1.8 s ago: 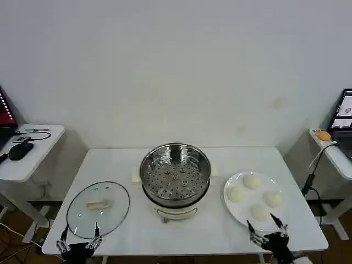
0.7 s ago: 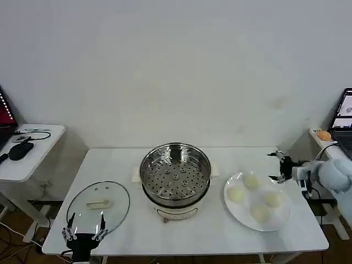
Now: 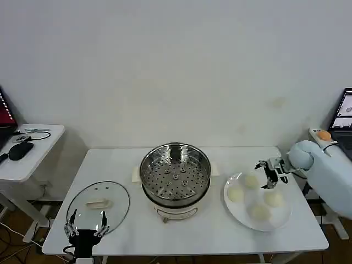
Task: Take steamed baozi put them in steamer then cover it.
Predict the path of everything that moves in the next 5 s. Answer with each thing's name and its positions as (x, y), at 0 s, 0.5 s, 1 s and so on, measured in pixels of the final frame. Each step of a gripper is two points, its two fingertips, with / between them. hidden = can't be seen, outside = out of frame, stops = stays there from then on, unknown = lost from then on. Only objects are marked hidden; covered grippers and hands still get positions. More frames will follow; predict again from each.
white baozi: (252, 181) (252, 181) (252, 181) (252, 178) (251, 164) (233, 144) (210, 149) (188, 155) (174, 159) stops
robot's left gripper: (81, 206)/(105, 208) (80, 207)/(104, 209) (80, 206)/(104, 208) (80, 206)/(104, 207) (81, 206)/(105, 208) (78, 206)/(102, 207) (74, 208)/(99, 209) (68, 210)/(94, 210) (67, 210)/(93, 210) (67, 210)/(93, 210) (72, 206)/(97, 207)
robot's right gripper: (258, 189)/(253, 173) (255, 190)/(251, 175) (252, 189)/(249, 177) (253, 185)/(250, 174) (251, 167)/(247, 155) (225, 143)/(219, 130) (188, 152)/(179, 141) (180, 161)/(169, 155) (179, 164)/(167, 160) (179, 162)/(162, 158) (202, 144)/(187, 134)

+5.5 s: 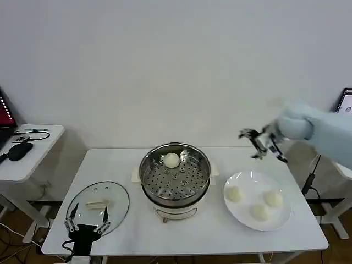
white baozi: (235, 194) (235, 194) (235, 194) (235, 194) (237, 191) (238, 189) (236, 184) (218, 164) (199, 151) (173, 162) (158, 170)
robot's left gripper: (82, 201)/(107, 204) (87, 201)/(111, 205) (85, 200)/(109, 203) (82, 201)/(106, 203) (80, 201)/(104, 204) (79, 201)/(104, 204) (81, 201)/(105, 203) (82, 197)/(106, 200) (76, 196)/(101, 199) (72, 197)/(98, 199) (71, 196)/(97, 198)
robot's right gripper: (256, 164)/(246, 148) (269, 193)/(260, 175) (257, 199)/(249, 182) (242, 202)/(236, 185) (236, 203)/(231, 188) (235, 202)/(231, 190) (244, 189)/(240, 178) (235, 163)/(231, 150) (189, 159)/(185, 146) (163, 171)/(160, 159) (156, 181)/(153, 169)

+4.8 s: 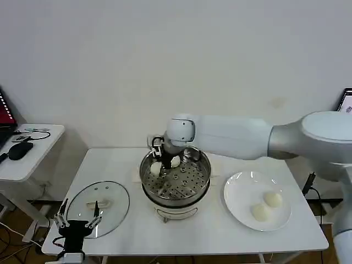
white baozi: (158, 169) (158, 173) (157, 176) stops
white baozi: (260, 212) (260, 212) (260, 212) (260, 212) (260, 212) (260, 212) (260, 212) (260, 212) (261, 211) (262, 197) (248, 163)
robot's left gripper: (72, 196)/(97, 198) (72, 196)/(97, 198) (74, 195)/(99, 197) (80, 190)/(105, 193) (81, 189)/(106, 193) (84, 190)/(108, 195) (82, 191)/(106, 196) (80, 192)/(104, 197) stops
robot's right gripper: (156, 178)/(154, 166) (157, 186)/(154, 169) (164, 176)/(160, 158) (215, 168)/(210, 150) (259, 197)/(252, 177) (280, 219)/(271, 199) (272, 223)/(264, 204) (265, 221)/(259, 203) (261, 219)/(257, 208) (263, 210)/(260, 198) (253, 163)/(251, 151)

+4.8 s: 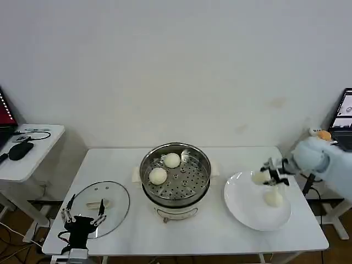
white baozi: (261, 177) (229, 142) (203, 160) (177, 178) (178, 187) stops
robot's left gripper: (80, 192)/(104, 196) (75, 194)/(99, 198) (67, 197)/(93, 200) (60, 199)/(87, 201) (58, 200)/(85, 202) (59, 200)/(86, 201) (60, 196)/(87, 198) (66, 190)/(92, 194) (72, 190)/(98, 193) (69, 192)/(95, 196) (69, 193)/(94, 196)
robot's right gripper: (260, 183)/(257, 171) (228, 149)/(225, 137) (192, 165)/(185, 155) (181, 185)/(171, 177) (184, 192)/(172, 186) (188, 190)/(171, 181) (198, 168)/(183, 155) (248, 169)/(239, 151) (286, 198)/(280, 179) (284, 206)/(279, 188) (278, 207)/(275, 190)

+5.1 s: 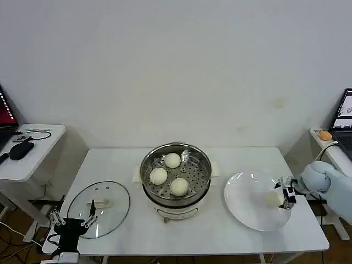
white baozi: (273, 199) (274, 196) (263, 183) (234, 156) (202, 153) (190, 161) (189, 167) stops
robot's left gripper: (69, 193)/(94, 197) (69, 193)/(94, 197) (70, 191)/(96, 195) (70, 190)/(96, 194) (67, 190)/(93, 193) (67, 190)/(93, 193) (66, 191)/(92, 194) (65, 190)/(91, 193) (68, 188)/(94, 191) (73, 191)/(98, 194) (79, 190)/(101, 196)
robot's right gripper: (277, 207)/(274, 190) (274, 205)/(272, 195) (269, 188)/(268, 178) (236, 160)/(234, 147) (199, 160)/(198, 147) (190, 168)/(189, 156) (189, 176)/(188, 161) (189, 173)/(188, 156) (191, 160)/(193, 141) (187, 136)/(198, 119) (235, 144)/(255, 136)

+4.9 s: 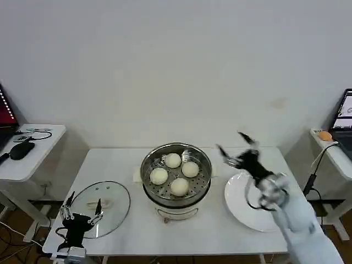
glass lid with cream handle: (98, 210) (98, 210) (98, 210) (98, 210) (99, 209) (97, 204) (89, 196) (89, 180) (108, 170) (135, 166) (162, 163)
robot's left gripper: (79, 191)/(102, 196) (91, 190)/(104, 201) (97, 195)/(101, 208) (96, 193)/(100, 205) (99, 189)/(100, 193) (101, 189)/(101, 189) (96, 184)/(96, 184) (86, 166)/(86, 166) (109, 149)/(109, 149) (149, 143)/(149, 143) (165, 144)/(165, 144)
robot's right gripper: (214, 139)/(233, 128) (283, 173)/(307, 170) (288, 188)/(312, 187) (283, 195)/(306, 195) (278, 202)/(301, 201) (275, 205)/(297, 204) (269, 204)/(291, 202) (263, 202)/(285, 198) (255, 200)/(276, 196) (246, 201)/(266, 198) (239, 204)/(259, 200)

